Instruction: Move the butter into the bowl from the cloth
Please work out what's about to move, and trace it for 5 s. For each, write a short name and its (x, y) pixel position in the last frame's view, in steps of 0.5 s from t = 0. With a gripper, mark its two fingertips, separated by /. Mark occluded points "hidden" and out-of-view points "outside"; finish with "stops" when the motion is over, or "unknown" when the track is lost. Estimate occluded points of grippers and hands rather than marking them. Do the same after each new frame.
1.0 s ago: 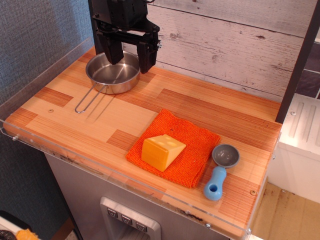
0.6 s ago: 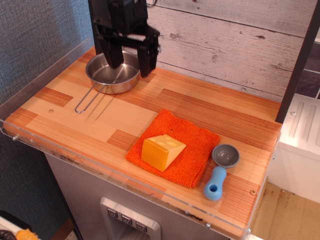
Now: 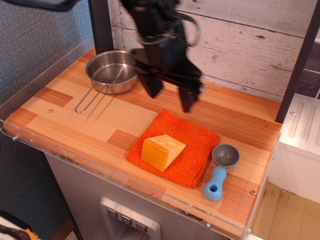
yellow butter wedge: (162, 151) (162, 151) (162, 151) (162, 151) (162, 151) (158, 149) (163, 124) (121, 70) (104, 60) (108, 64) (113, 77)
black robot gripper: (154, 97)/(187, 111) (166, 114)/(199, 135) (153, 123)/(182, 146) (138, 133)/(169, 154) (137, 143)/(169, 163) (136, 150)/(165, 168) (142, 127)/(171, 143) (101, 77)/(131, 85) (85, 67)/(113, 72) (89, 64)/(117, 69) (92, 53)/(126, 59)

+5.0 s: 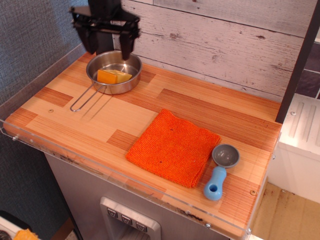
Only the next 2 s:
black robot gripper: (92, 53)/(126, 59) (109, 74)/(144, 82) (126, 96)/(162, 104) (123, 96)/(157, 104) (122, 96)/(157, 104)

